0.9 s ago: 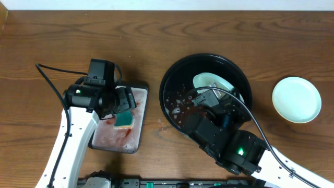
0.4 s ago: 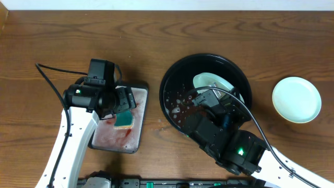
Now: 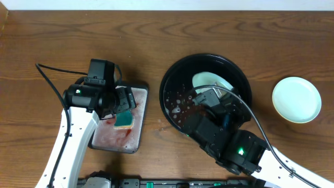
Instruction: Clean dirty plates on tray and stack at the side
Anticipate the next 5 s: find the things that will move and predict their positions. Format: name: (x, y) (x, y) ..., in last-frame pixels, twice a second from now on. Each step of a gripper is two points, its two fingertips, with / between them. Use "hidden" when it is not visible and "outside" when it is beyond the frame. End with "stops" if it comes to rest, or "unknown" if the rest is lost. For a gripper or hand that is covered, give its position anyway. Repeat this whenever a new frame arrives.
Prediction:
pale green plate: (216, 91) (210, 89) (222, 87) (235, 85) (279, 86) (306, 97) (299, 100) stops
robot's left gripper: (110, 107)/(132, 100) (110, 107)/(132, 100) (110, 107)/(132, 100) (110, 107)/(132, 100) (110, 107)/(132, 100) (110, 107)/(132, 100) (110, 107)/(132, 100) (110, 107)/(132, 100) (105, 115)/(127, 107) (108, 122)/(127, 115) (104, 125)/(125, 119)
robot's right gripper: (233, 90)/(233, 90) (230, 89)/(230, 89) (231, 88)/(231, 88) (246, 84)/(246, 84) (305, 96)/(305, 96) (327, 118)/(327, 118) (305, 92)/(314, 101) (248, 105)/(258, 107) (223, 114)/(233, 112) (222, 114)/(231, 112) (219, 108)/(243, 100)

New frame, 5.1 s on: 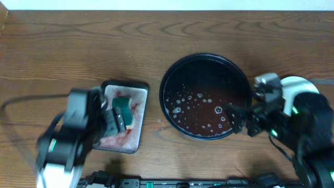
robot's left gripper: (97, 122)/(122, 116) (81, 141)/(109, 137) (81, 142)/(109, 137) (81, 142)/(109, 137) (81, 142)/(109, 137) (72, 128)/(100, 121) (88, 107)/(112, 104) (97, 108)/(120, 106) stops
robot's right gripper: (224, 105)/(250, 94) (229, 117)/(257, 103) (242, 112)/(273, 102) (235, 109)/(264, 101) (233, 112)/(261, 104) stops

